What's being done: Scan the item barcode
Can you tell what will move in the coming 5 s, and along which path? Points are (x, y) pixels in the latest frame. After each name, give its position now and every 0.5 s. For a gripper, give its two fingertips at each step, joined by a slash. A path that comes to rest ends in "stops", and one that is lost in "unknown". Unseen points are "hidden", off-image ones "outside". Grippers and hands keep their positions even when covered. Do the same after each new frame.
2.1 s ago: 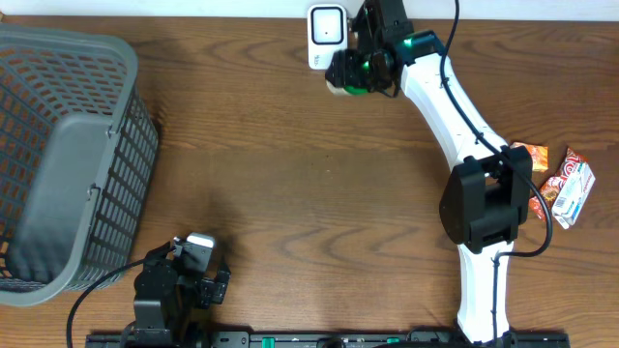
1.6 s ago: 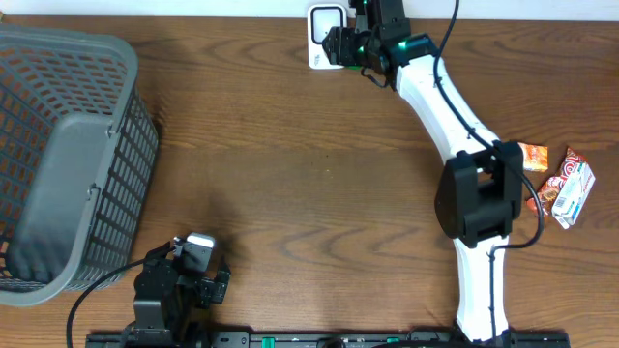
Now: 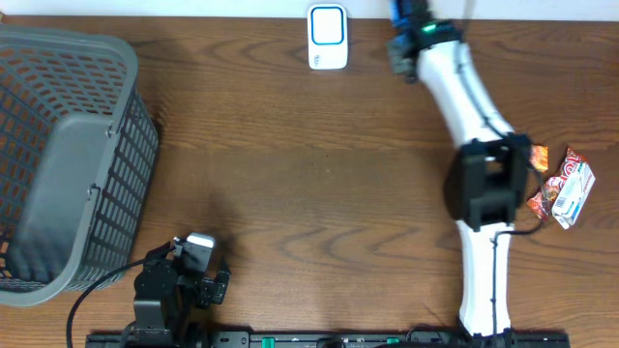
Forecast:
white jar with green lid: (403, 14) (545, 100) (606, 132) (610, 194) stops
robot's right gripper: (403, 56)/(431, 50) (535, 89)/(566, 98) (604, 119)/outside (601, 171)/outside outside outside outside outside outside outside outside

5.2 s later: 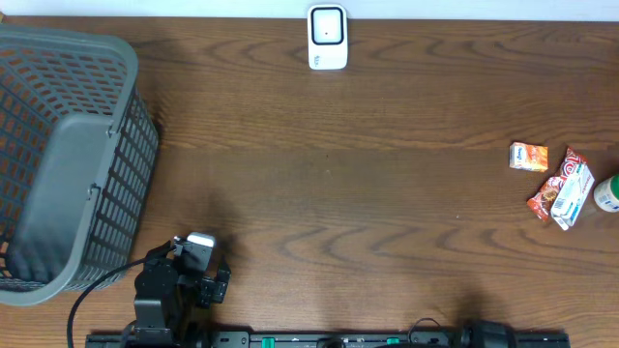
robot's left gripper: (172, 243)/(220, 257) (172, 243)/(220, 257) (172, 243)/(220, 257) (172, 243)/(220, 256) (172, 243)/(220, 257) (172, 243)/(220, 257) (172, 243)/(220, 257) (172, 243)/(220, 257) (172, 227)/(222, 240) (157, 183)/(216, 193) (166, 193)/(220, 202)
robot's right gripper: outside outside outside (478, 205)/(567, 170) (433, 209)/(498, 183) (419, 206)/(473, 185) (423, 207)/(475, 189) stops

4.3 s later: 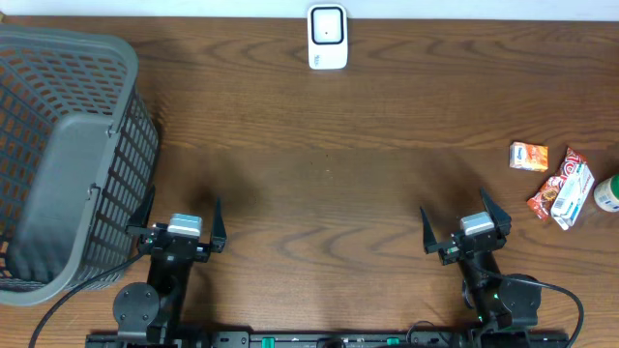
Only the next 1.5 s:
robot's left gripper: (156, 186)/(215, 197) (168, 191)/(222, 201) stops

